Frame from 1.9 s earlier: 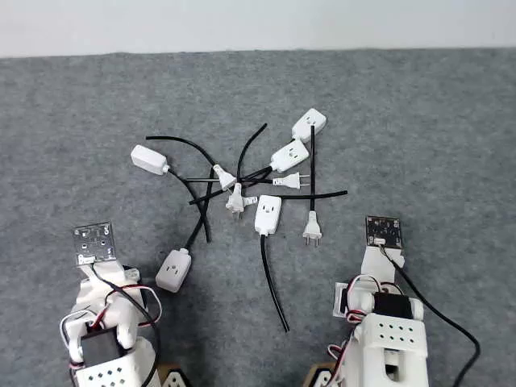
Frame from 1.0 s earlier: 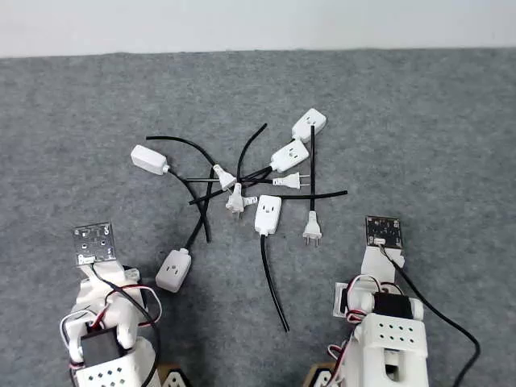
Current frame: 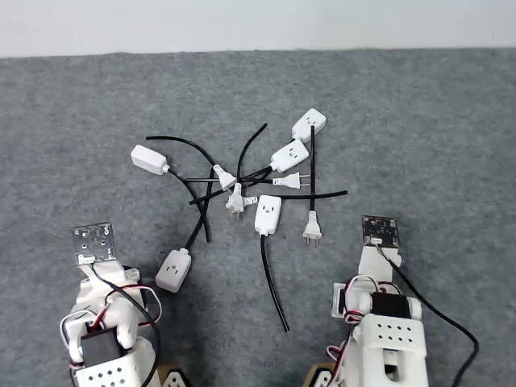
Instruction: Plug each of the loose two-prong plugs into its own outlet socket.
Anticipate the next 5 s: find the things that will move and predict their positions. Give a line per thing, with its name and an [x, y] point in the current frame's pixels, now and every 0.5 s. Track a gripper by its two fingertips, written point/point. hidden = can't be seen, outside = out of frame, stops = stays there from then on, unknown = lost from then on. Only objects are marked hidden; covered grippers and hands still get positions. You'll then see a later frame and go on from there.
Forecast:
white outlet socket with black cord: [181, 254] [181, 254] [181, 254] [181, 254] [181, 254] [181, 254] [181, 254] [181, 254] [181, 252] [179, 245] [174, 241]
left gripper: [115, 271]/[127, 268] [123, 251]/[138, 250] [153, 263]/[174, 268] [161, 272]/[201, 281] [163, 269]/[205, 281] [165, 266]/[205, 279] [156, 266]/[195, 279] [149, 260]/[194, 269] [165, 262]/[214, 272] [163, 255]/[211, 264] [157, 250]/[202, 261]
right gripper: [371, 284]/[361, 283] [382, 280]/[373, 278] [385, 280]/[375, 278] stops

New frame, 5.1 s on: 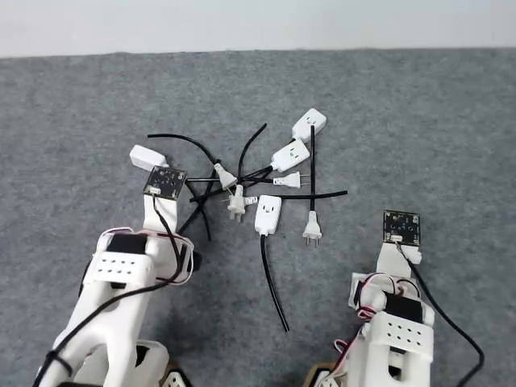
white outlet socket with black cord: [173, 240] [173, 240] [172, 240] [168, 238] [163, 233] [152, 222] [153, 224] [154, 222] [161, 222] [168, 223] [175, 224]
left gripper: [156, 249]/[200, 260] [153, 249]/[196, 264] [151, 248]/[193, 266] [143, 246]/[182, 262] [128, 248]/[158, 260] [117, 237]/[144, 244] [126, 225]/[156, 245] [128, 224]/[155, 246] [137, 230]/[171, 248] [147, 236]/[192, 250] [157, 243]/[212, 252]

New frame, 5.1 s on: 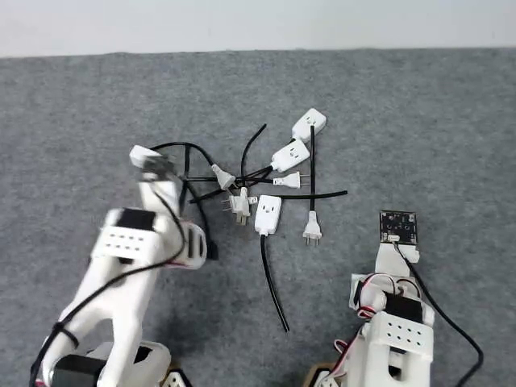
white outlet socket with black cord: [177, 224] [179, 224] [176, 223] [175, 223] [171, 224] [168, 224] [175, 222] [174, 222] [171, 222] [164, 222] [160, 224]
left gripper: [159, 244]/[216, 252] [166, 243]/[223, 248] [160, 243]/[215, 248] [158, 243]/[211, 249] [152, 241]/[193, 248] [147, 239]/[175, 246] [158, 233]/[195, 245] [156, 234]/[203, 249] [152, 239]/[202, 253] [143, 239]/[193, 250] [138, 238]/[177, 251]

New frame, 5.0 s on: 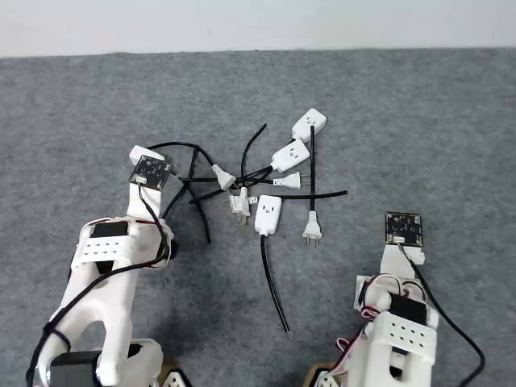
white outlet socket with black cord: [160, 224] [158, 225] [156, 224] [156, 224] [156, 224] [159, 225] [159, 224] [152, 221] [145, 219] [143, 216] [142, 214]
left gripper: [138, 238]/[177, 251] [136, 236]/[165, 248] [129, 232]/[171, 241] [136, 235]/[181, 249] [150, 240]/[184, 262] [148, 238]/[178, 253] [143, 235]/[169, 246] [130, 232]/[158, 243] [118, 228]/[146, 240] [116, 225]/[142, 239] [114, 222]/[139, 238]

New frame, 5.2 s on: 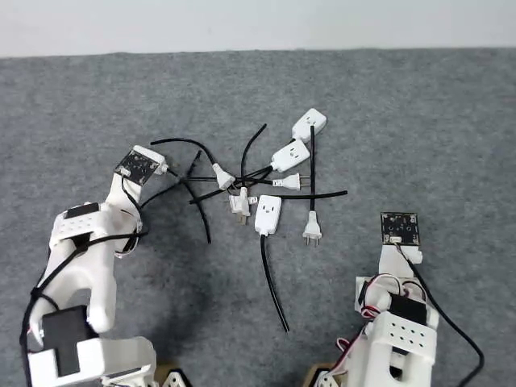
white outlet socket with black cord: [141, 213] [166, 224] [176, 228] [176, 228] [173, 228] [170, 229] [167, 229] [166, 229] [162, 228] stops
left gripper: [113, 221]/[137, 237] [146, 233]/[174, 239] [161, 239]/[199, 245] [164, 242]/[215, 253] [160, 242]/[206, 252] [153, 241]/[192, 249] [147, 240]/[178, 246] [144, 243]/[180, 255] [139, 245]/[179, 263] [135, 245]/[171, 263] [137, 245]/[169, 260]

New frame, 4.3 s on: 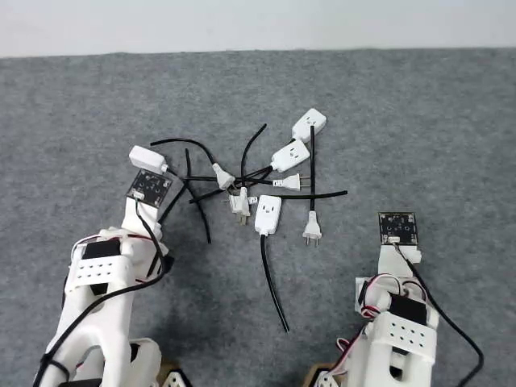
white outlet socket with black cord: [158, 227] [159, 230] [161, 233] [166, 238] [187, 249] [191, 251] stops
left gripper: [134, 245]/[172, 264] [136, 245]/[170, 261] [139, 245]/[168, 258] [146, 246]/[173, 256] [172, 256]/[201, 260] [162, 264]/[227, 267] [119, 263]/[165, 255] [78, 257]/[113, 241] [82, 254]/[111, 241] [86, 251]/[110, 241] [99, 248]/[124, 242]
right gripper: [389, 282]/[379, 281] [389, 282]/[379, 281] [389, 282]/[379, 281] [389, 282]/[379, 281] [389, 282]/[379, 281] [389, 280]/[379, 278] [383, 258]/[372, 258] [347, 207]/[332, 209] [334, 213]/[316, 215] [320, 219]/[300, 222] [317, 220]/[306, 222]

